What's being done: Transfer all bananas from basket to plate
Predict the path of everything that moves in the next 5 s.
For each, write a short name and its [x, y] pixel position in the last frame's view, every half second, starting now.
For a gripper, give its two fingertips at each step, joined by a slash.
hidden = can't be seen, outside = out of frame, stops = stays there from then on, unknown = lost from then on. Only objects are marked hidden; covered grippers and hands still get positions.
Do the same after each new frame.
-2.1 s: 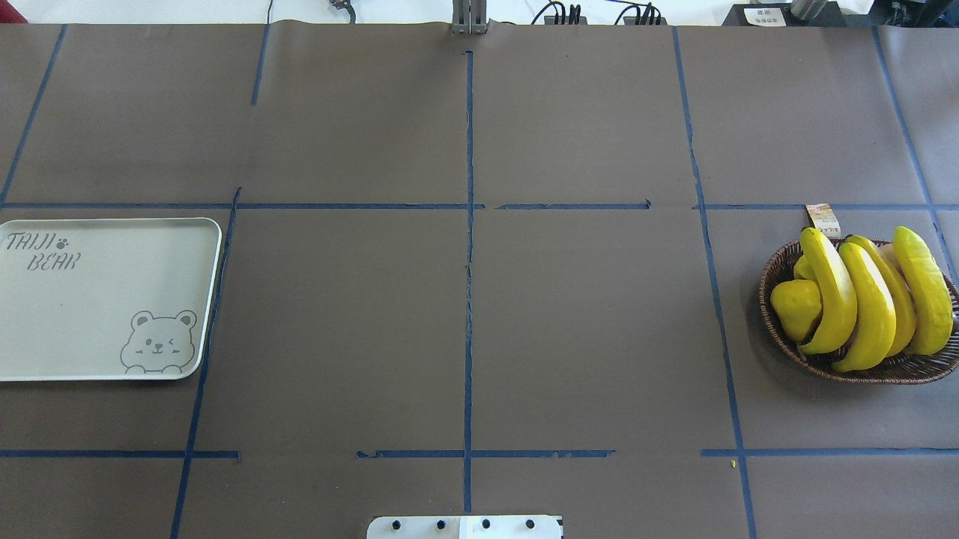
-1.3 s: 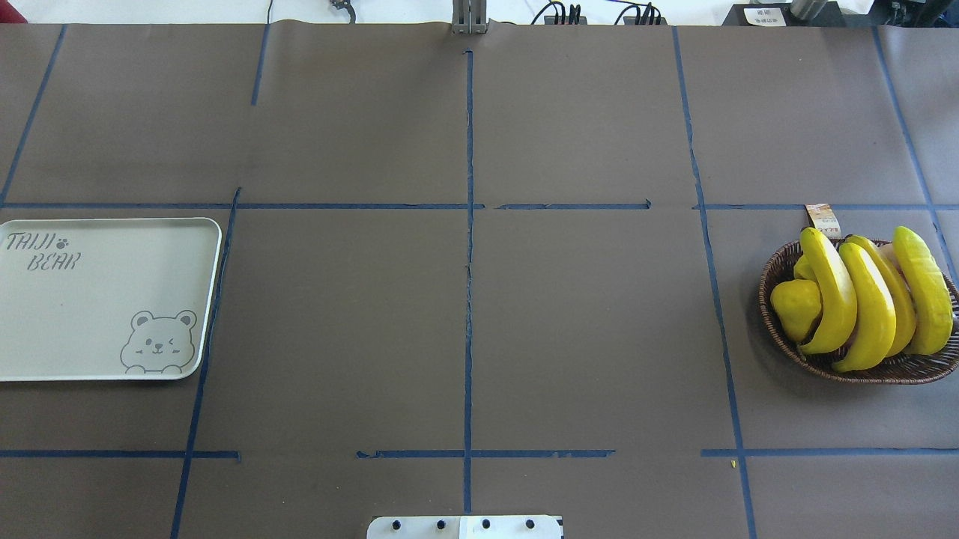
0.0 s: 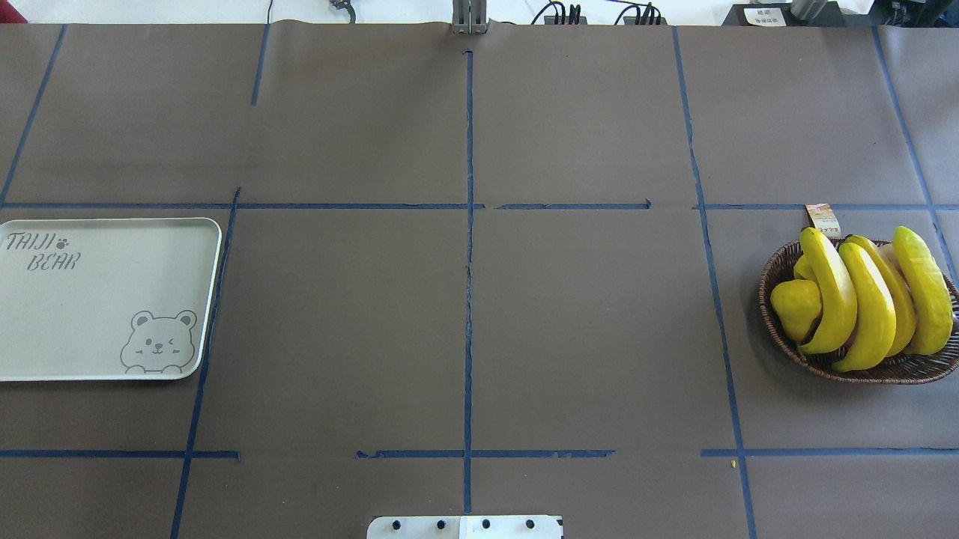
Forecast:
robot's right gripper: outside outside outside outside outside outside outside [943, 295]/outside [922, 321]/outside stops

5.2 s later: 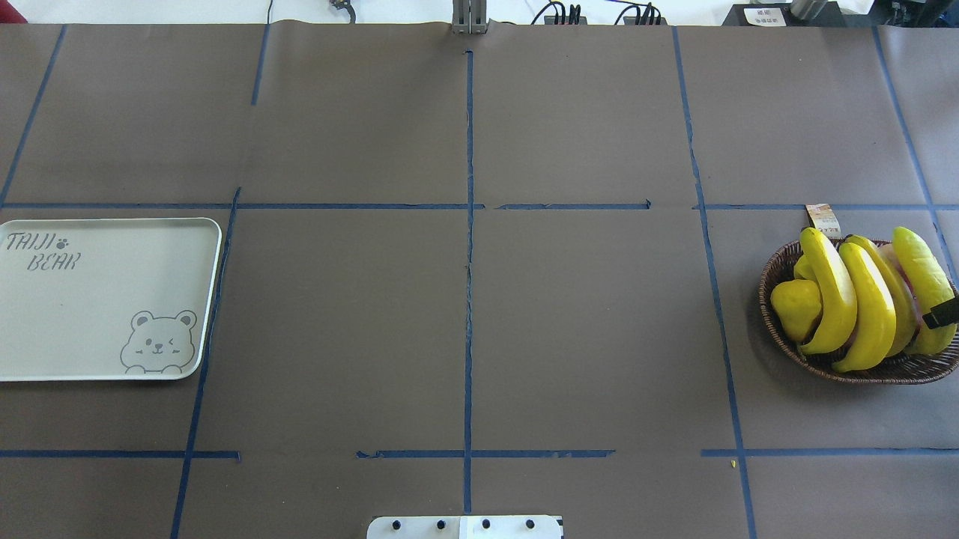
pale yellow banana: [929, 289] [928, 289] [926, 289] [929, 290] [939, 237] [950, 180] [895, 147] [744, 151] [629, 165] [559, 191] [493, 219]
robot's left gripper: outside outside outside outside outside outside outside [22, 140]/[70, 124] [168, 131]/[206, 95] [317, 123]/[347, 64] [400, 139]/[432, 74]
robot's right gripper: [928, 323]/outside [925, 321]/outside [921, 324]/[955, 314] [931, 323]/[951, 317] outside outside [879, 166]/[899, 165] [701, 180]/[723, 183] [585, 199]/[606, 206] [510, 225]/[530, 232] [442, 272]/[464, 278]

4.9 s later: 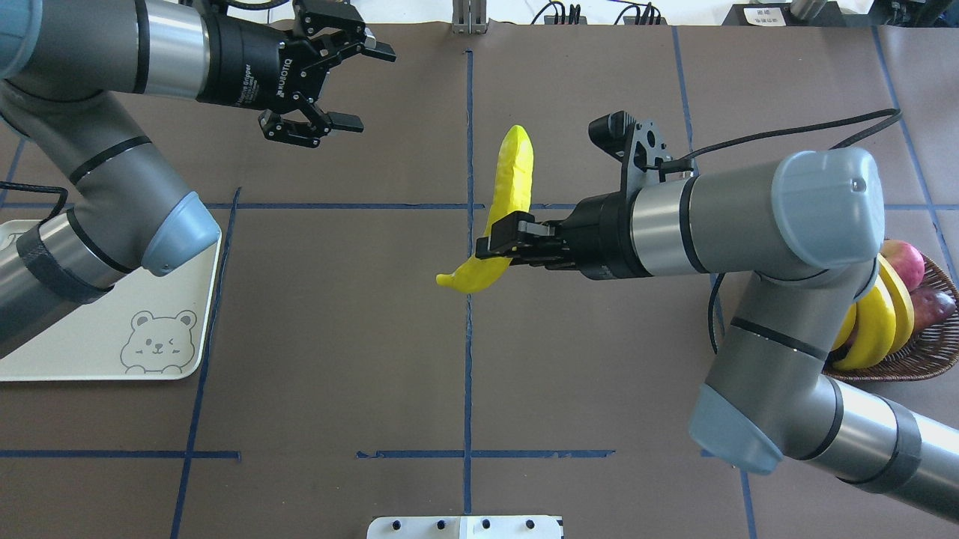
pale yellow banana: [503, 213] [460, 238] [460, 238] [459, 240] [459, 242] [456, 243] [416, 231] [321, 224] [204, 249] [86, 275] [27, 289]
robot's left gripper: [387, 131]/[419, 66] [444, 178]/[480, 117] [452, 194]/[491, 145] [460, 212]/[502, 176] [471, 214]/[493, 196] [459, 219]/[475, 204] [437, 205]/[454, 190] [306, 184]/[322, 171] [124, 213]/[140, 201] [36, 243]/[55, 234] [17, 258]/[37, 248]
robot's right gripper: [452, 268]/[474, 273] [433, 276]/[456, 281] [434, 275]/[456, 280] [434, 274]/[457, 279] [435, 274]/[457, 279] [425, 267]/[478, 280] [438, 249]/[496, 265] [513, 195]/[566, 217] [588, 174]/[643, 191] stops

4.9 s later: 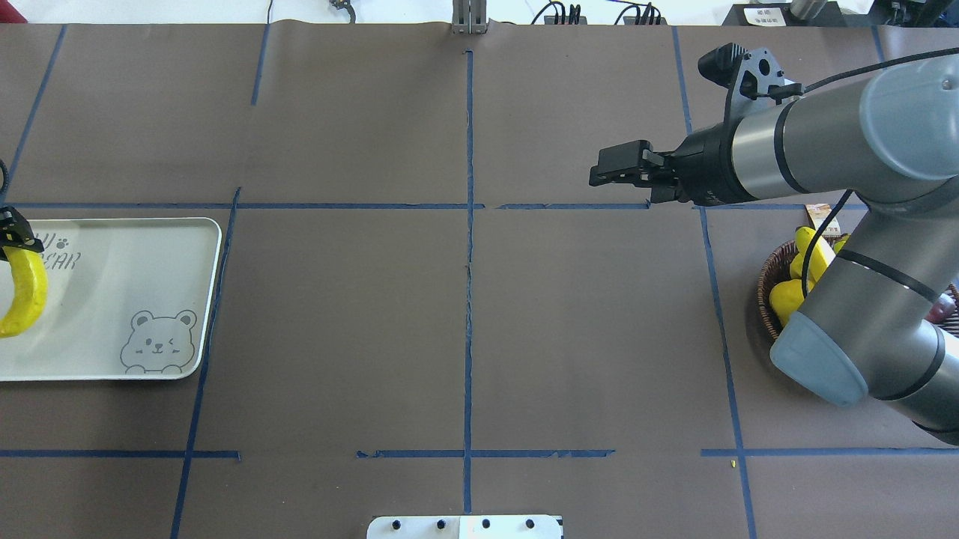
robot's left gripper: [18, 257]/[38, 247] [2, 261]/[47, 239] outside/[50, 217] [3, 231]/[52, 206] [10, 225]/[59, 200] [20, 237]/[67, 211] [27, 230]/[73, 205] [35, 222]/[78, 198] stops
robot's right gripper: [592, 179]/[648, 195] [593, 180]/[649, 196] [645, 189]/[703, 199] [760, 257]/[821, 254] [846, 278]/[899, 278] [875, 290]/[927, 291] [877, 294]/[929, 296] [877, 297]/[929, 300] [863, 316]/[914, 317] [857, 330]/[901, 329] [868, 329]/[889, 329]

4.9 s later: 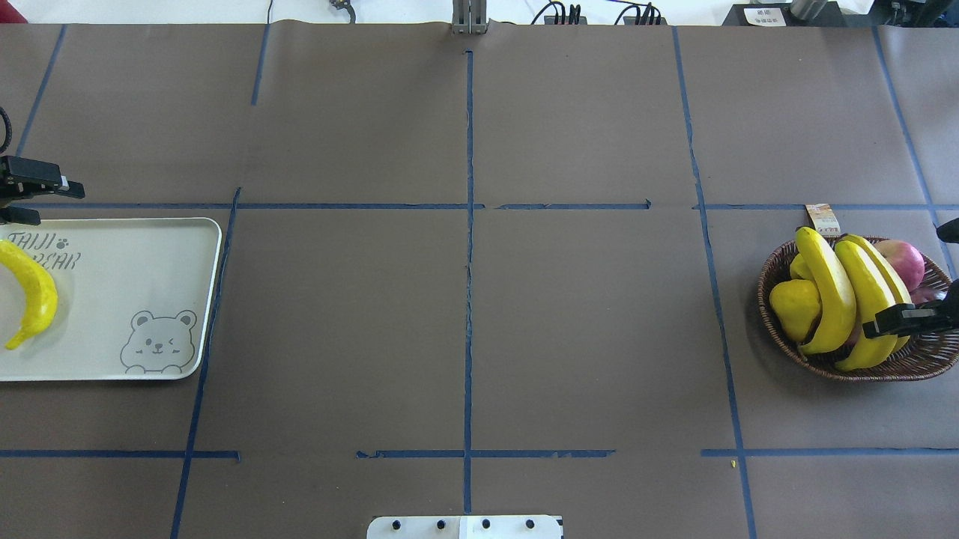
smooth yellow banana: [874, 304] [915, 274] [920, 238] [774, 203] [631, 196] [582, 217] [533, 238] [484, 259] [483, 258] [479, 269] [468, 264]
robot's left gripper: [39, 217]/[80, 193] [40, 216]/[81, 192] [40, 215]/[82, 191] [109, 186]/[146, 154] [227, 167]/[259, 126] [340, 167]/[367, 113] [409, 191]/[440, 136] [462, 241]/[496, 190] [486, 267]/[519, 221] [494, 256]/[510, 237] [487, 252]/[503, 232]
robot's right gripper: [865, 331]/[889, 331] [899, 304]/[920, 305] [914, 266]/[932, 268] [759, 225]/[778, 228] [616, 218]/[637, 224] [542, 245]/[565, 250] [486, 282]/[510, 285] [472, 290]/[496, 293] [468, 289]/[492, 292] [463, 288]/[497, 292] [461, 284]/[520, 293]

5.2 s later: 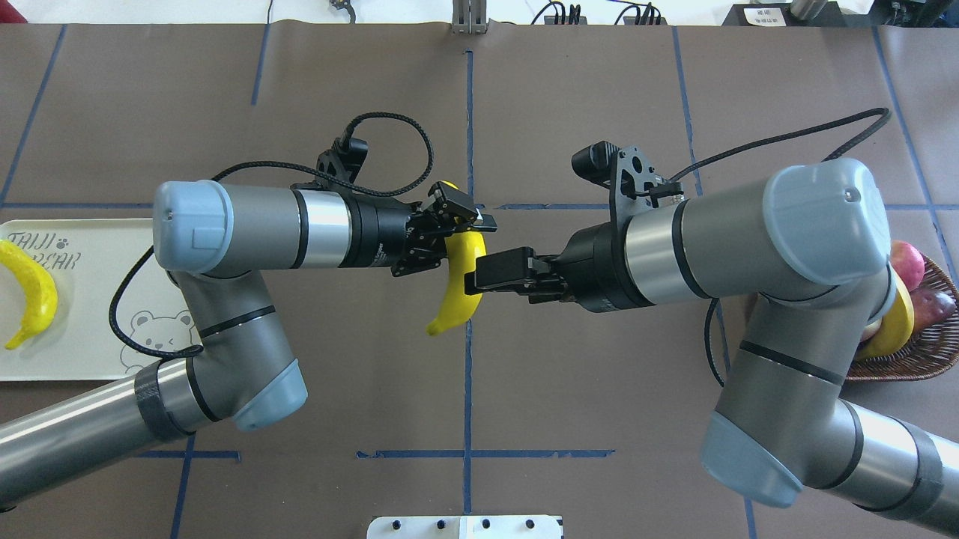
smooth yellow banana: [463, 260] [392, 227] [181, 257] [81, 285] [65, 296] [75, 298] stops
robot's left gripper: [466, 236]/[481, 217] [325, 199]/[340, 184] [149, 252]/[167, 243] [76, 281]/[98, 274] [68, 284]/[91, 277] [42, 286]/[93, 275] [17, 235]/[60, 215] [37, 199]/[76, 173] [57, 183]/[95, 158] stops
robot's right gripper: [474, 289]/[532, 297] [524, 305]/[581, 313] [559, 290]/[613, 300] [572, 281]/[626, 293] [574, 280]/[628, 292] [581, 278]/[635, 290] [650, 274]/[703, 288] [759, 301]/[812, 301] [826, 317]/[872, 314] stops

